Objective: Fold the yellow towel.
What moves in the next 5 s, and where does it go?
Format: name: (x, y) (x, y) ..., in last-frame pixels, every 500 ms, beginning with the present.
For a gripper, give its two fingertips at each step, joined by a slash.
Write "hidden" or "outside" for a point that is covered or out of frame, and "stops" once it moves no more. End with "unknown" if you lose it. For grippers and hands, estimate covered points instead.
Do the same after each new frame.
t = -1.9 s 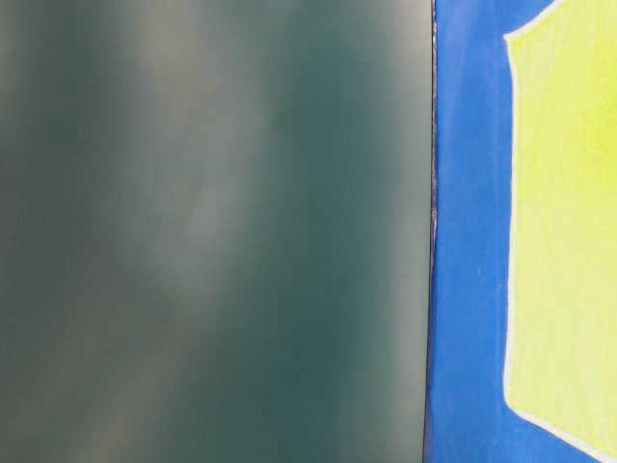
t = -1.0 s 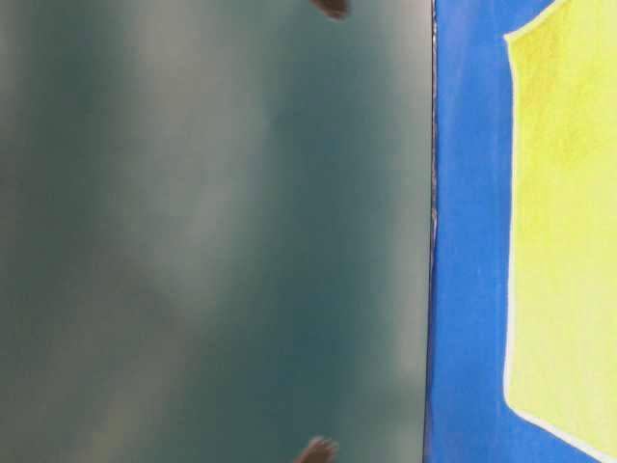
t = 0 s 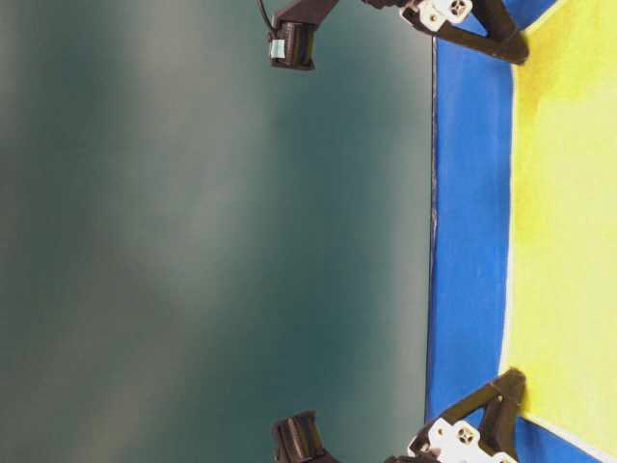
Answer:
yellow towel: (567, 224) (557, 225) (544, 221) (581, 218) (608, 229) (612, 231) (612, 231) (612, 231) (614, 231) (612, 231) (560, 231)
left gripper: (513, 370)/(522, 376) (504, 384)/(510, 390) (477, 379)/(485, 386) (582, 429)/(588, 437) outside outside (615, 456)/(615, 461) (584, 420)/(615, 445) (615, 428)/(615, 461) (615, 447)/(615, 455) (520, 435)/(523, 445)
right gripper: (520, 63)/(525, 56) (497, 60)/(503, 54) (468, 43)/(474, 37) outside outside outside outside outside outside outside outside

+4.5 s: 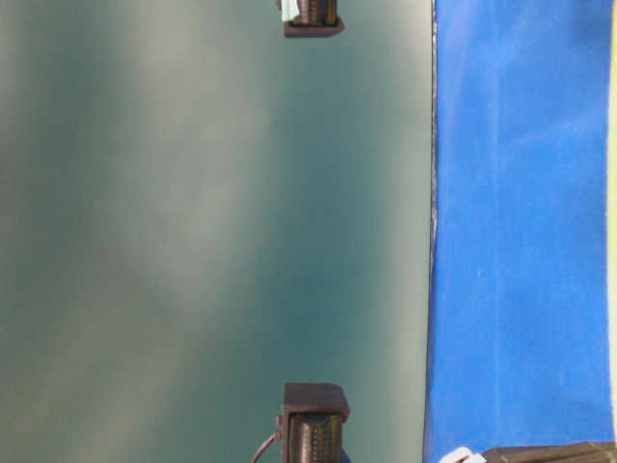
yellow towel: (612, 231) (560, 231) (508, 231) (474, 212) (466, 164) (487, 114) (526, 64) (545, 72) (545, 121) (546, 130) (550, 163)
left gripper: (615, 447)/(615, 455) (521, 435)/(524, 445) (425, 424)/(430, 434) (360, 355)/(368, 366) (338, 205)/(349, 214) (381, 106)/(393, 112) (465, 40)/(477, 42) (559, 72)/(572, 71) (598, 175)/(615, 174) (585, 193)/(615, 200) (519, 285)/(580, 304)
right gripper: outside outside outside (344, 39)/(349, 38) (311, 134)/(317, 130) (314, 146)/(319, 141) (339, 104)/(344, 100) (372, 129)/(378, 123) (401, 194)/(407, 189) (398, 195)/(405, 189) (378, 170)/(384, 163)

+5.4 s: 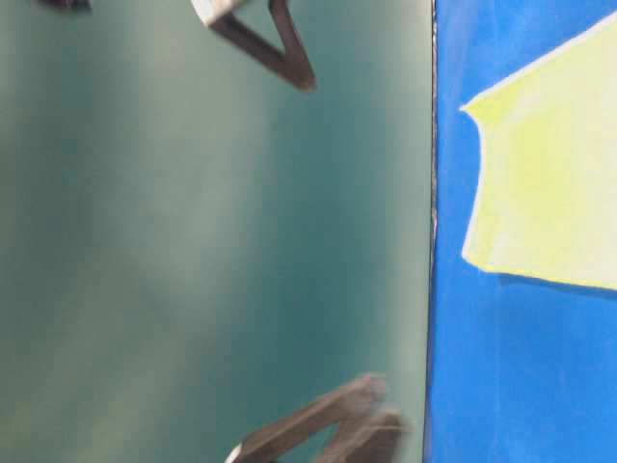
yellow towel: (550, 166) (550, 166) (550, 166) (550, 166) (550, 166) (551, 169) (540, 167) (526, 162) (550, 156) (574, 157) (580, 161)
left gripper: (380, 384)/(402, 422) (314, 439)/(323, 447) (319, 372)/(336, 382) (416, 303)/(428, 311) (494, 248)/(501, 254) (489, 251)/(497, 256) (459, 249)/(467, 254) (446, 252)/(455, 257) (515, 264)/(527, 271) (587, 286)/(594, 298) (595, 300)/(612, 314)
right gripper: (307, 90)/(313, 84) outside (311, 23)/(319, 18) (411, 72)/(418, 66) (492, 112)/(499, 104) (493, 111)/(500, 104) (461, 109)/(467, 102) (437, 87)/(444, 81) (490, 50)/(499, 42) (571, 33)/(576, 23) (599, 37)/(607, 26)

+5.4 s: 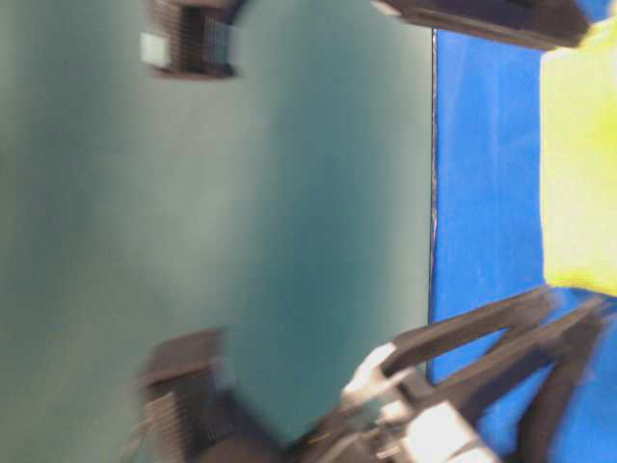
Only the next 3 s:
left gripper: (551, 295)/(602, 305) (318, 390)/(338, 423) outside outside outside outside outside
right gripper: (561, 47)/(584, 37) (296, 12)/(304, 6) outside outside outside outside outside

